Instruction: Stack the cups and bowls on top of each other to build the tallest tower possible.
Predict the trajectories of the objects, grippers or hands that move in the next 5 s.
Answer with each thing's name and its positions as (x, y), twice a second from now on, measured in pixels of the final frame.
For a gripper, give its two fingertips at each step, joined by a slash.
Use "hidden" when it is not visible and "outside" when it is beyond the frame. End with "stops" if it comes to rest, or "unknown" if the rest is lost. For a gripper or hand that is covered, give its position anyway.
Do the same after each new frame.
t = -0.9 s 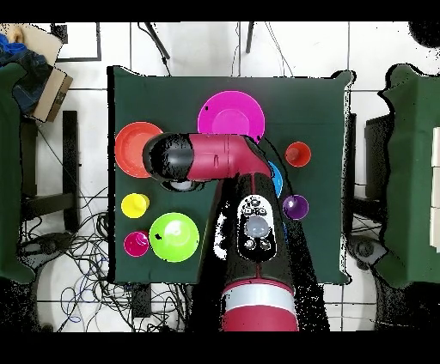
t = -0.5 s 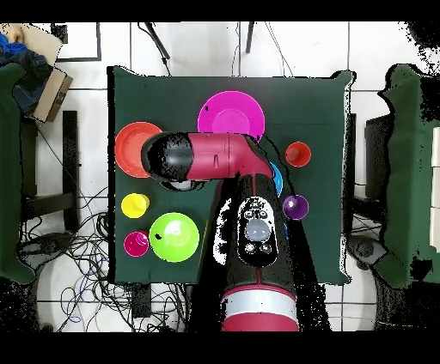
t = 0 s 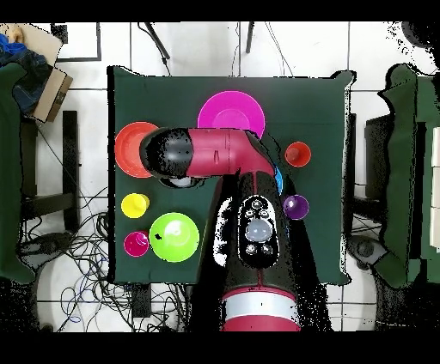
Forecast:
gripper: (189, 162)/(204, 164) (190, 160)/(204, 162) (192, 154)/(207, 156) (197, 154)/(211, 156) (199, 157)/(213, 160) (197, 154)/(211, 157) (198, 153)/(212, 155) (194, 150)/(208, 152) (188, 150)/(202, 151) (182, 155)/(196, 153) (175, 156)/(189, 153)

